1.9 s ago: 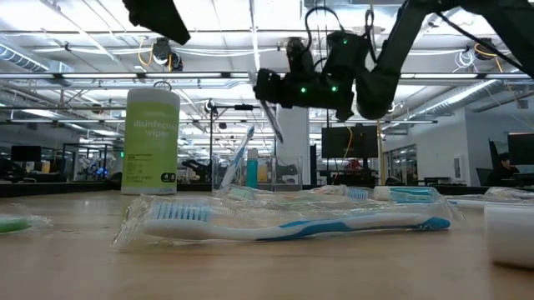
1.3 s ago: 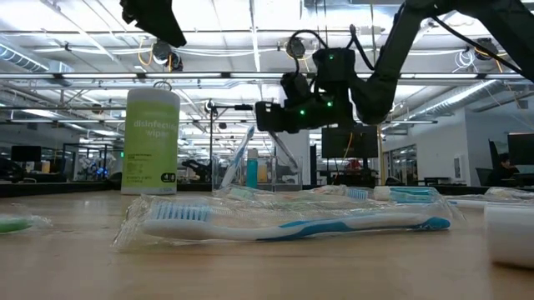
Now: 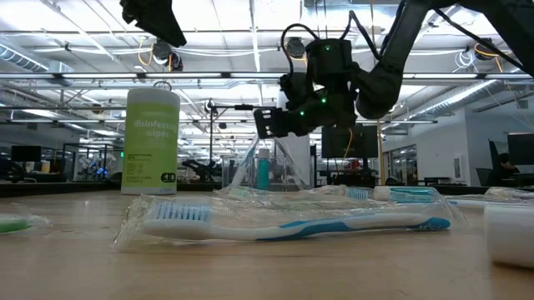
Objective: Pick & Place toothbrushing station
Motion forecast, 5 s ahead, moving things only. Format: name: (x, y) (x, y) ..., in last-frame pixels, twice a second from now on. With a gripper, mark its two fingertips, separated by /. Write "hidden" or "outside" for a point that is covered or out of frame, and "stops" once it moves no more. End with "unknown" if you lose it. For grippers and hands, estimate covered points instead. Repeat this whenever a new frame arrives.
robot's left gripper: (181, 46)/(186, 45) (181, 46)/(186, 45) (181, 51)/(185, 44) (143, 69)/(147, 55) (87, 58)/(93, 36) outside/(19, 84) outside outside outside outside outside
robot's right gripper: (274, 128)/(283, 126) (274, 121)/(283, 114) (310, 108)/(318, 103) (316, 100)/(321, 94) (315, 98)/(320, 92) (314, 98)/(320, 92) (316, 102)/(322, 97) (316, 103)/(322, 98) (311, 97)/(318, 92) stops

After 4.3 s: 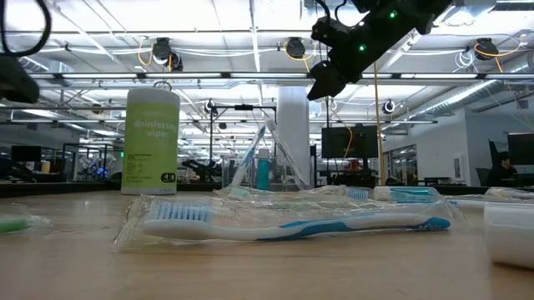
wrapped grey and white toothbrush: hidden hidden hidden (25, 197) (38, 197) (57, 197) (69, 196) (72, 196) (104, 175) (144, 149) (207, 107)
robot's left gripper: outside outside outside outside (69, 191)/(86, 193) (74, 194)/(87, 197) (98, 191)/(110, 194) (104, 192)/(118, 195) (117, 199)/(120, 199) (175, 150)/(176, 150) (238, 93)/(238, 93)
robot's right gripper: (311, 97)/(318, 92) (311, 97)/(317, 92) (311, 97)/(317, 92) (310, 95)/(316, 91) (310, 95)/(316, 90) (310, 95)/(316, 90) (310, 95)/(316, 90) (310, 95)/(316, 90) (310, 95)/(316, 90) (311, 97)/(317, 92) (326, 101)/(330, 101)

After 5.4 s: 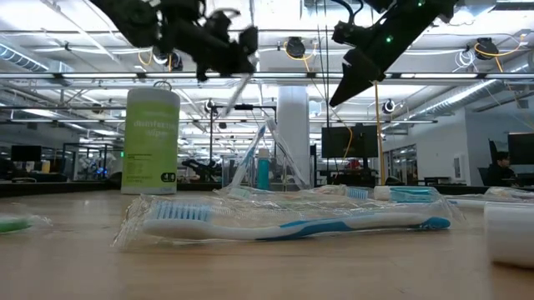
wrapped grey and white toothbrush: (243, 83) (248, 137) (242, 153) stops
small teal mouthwash bottle: (405, 194) (405, 194) (405, 194) (405, 194) (405, 194) (405, 194) (405, 194) (409, 194) (394, 172) (348, 115) (316, 75)
robot's left gripper: (256, 70)/(256, 70) (262, 116)/(262, 116) (253, 136)/(256, 136) (246, 122)/(254, 123) (239, 78)/(245, 74) (217, 88)/(221, 84) (222, 82)/(227, 78) (225, 80)/(229, 75) (224, 80)/(229, 76) (224, 80)/(229, 75) (228, 75)/(233, 71)
robot's right gripper: (333, 104)/(336, 103) (336, 115)/(339, 113) (330, 111)/(334, 110) (330, 111)/(334, 110) (347, 124)/(347, 127) (377, 162)/(371, 162) (381, 186)/(376, 184) (390, 201)/(385, 200) (379, 195)/(379, 195) (314, 115)/(315, 119) (302, 50)/(302, 55)

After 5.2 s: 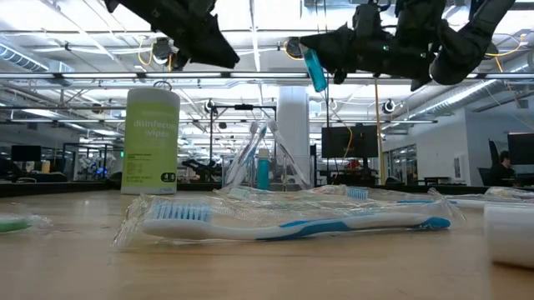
small teal mouthwash bottle: (313, 67) (320, 59) (321, 60) (322, 60) (322, 59) (322, 59) (323, 58) (320, 64) (304, 94) (291, 111) (278, 128)
robot's left gripper: (235, 66)/(239, 61) (281, 61)/(282, 56) (314, 54)/(314, 43) (328, 58)/(326, 52) (326, 58)/(325, 55) (326, 57)/(325, 55) (326, 57)/(325, 55) (325, 59)/(324, 56) (298, 97)/(303, 96) (272, 119)/(279, 119) (268, 137)/(276, 137)
robot's right gripper: (301, 42)/(301, 48) (308, 29)/(304, 36) (308, 29)/(304, 36) (309, 30)/(304, 36) (309, 29)/(303, 38) (309, 30)/(303, 38) (309, 30)/(303, 40) (314, 18)/(304, 32) (318, 43)/(311, 55) (315, 53)/(310, 63) (315, 54)/(310, 64)

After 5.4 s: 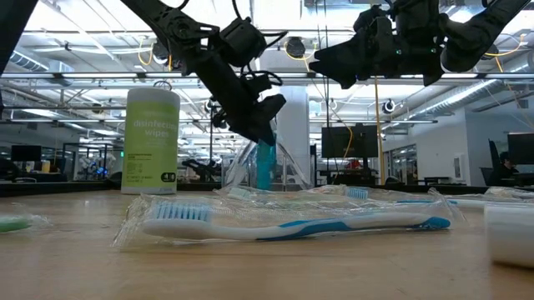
small teal mouthwash bottle: (267, 142) (265, 143) (264, 148) (266, 161) (265, 169) stops
robot's left gripper: (266, 143)/(273, 142) (262, 147)/(269, 147) (264, 152)/(272, 151) (266, 158)/(273, 158) (264, 157)/(276, 157) (263, 136)/(273, 135) (230, 111)/(238, 110) (202, 86)/(211, 87) (213, 74)/(223, 75) (222, 59)/(232, 59) (224, 61)/(234, 62)
robot's right gripper: (315, 55)/(311, 65) (315, 55)/(311, 65) (315, 55)/(311, 65) (315, 55)/(310, 65) (315, 55)/(310, 65) (315, 55)/(310, 66) (317, 80)/(314, 88) (339, 94)/(340, 106) (421, 152)/(433, 156) (504, 177)/(525, 174) (505, 199)/(530, 196)

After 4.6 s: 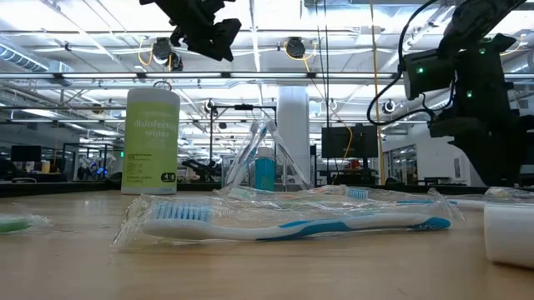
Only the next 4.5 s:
wrapped white toothbrush: (524, 195) (526, 195) (492, 190) (398, 136) (324, 82) (309, 100) (307, 132) (302, 142) (294, 146) (292, 150)
robot's left gripper: (222, 59)/(232, 59) (226, 61)/(235, 62) (227, 72)/(235, 72) (217, 84)/(225, 84) (218, 81)/(225, 81) (219, 79)/(227, 79) (219, 79)/(227, 79) (209, 88)/(216, 87) (177, 88)/(184, 82) (101, 37)/(94, 10)
robot's right gripper: (502, 178)/(524, 174) (504, 202)/(526, 199) (493, 201)/(497, 201) (362, 133)/(362, 134) (317, 33)/(317, 34) (305, 78)/(306, 78) (304, 112)/(305, 113) (304, 126)/(308, 127) (305, 102)/(313, 105) (310, 72)/(317, 77)

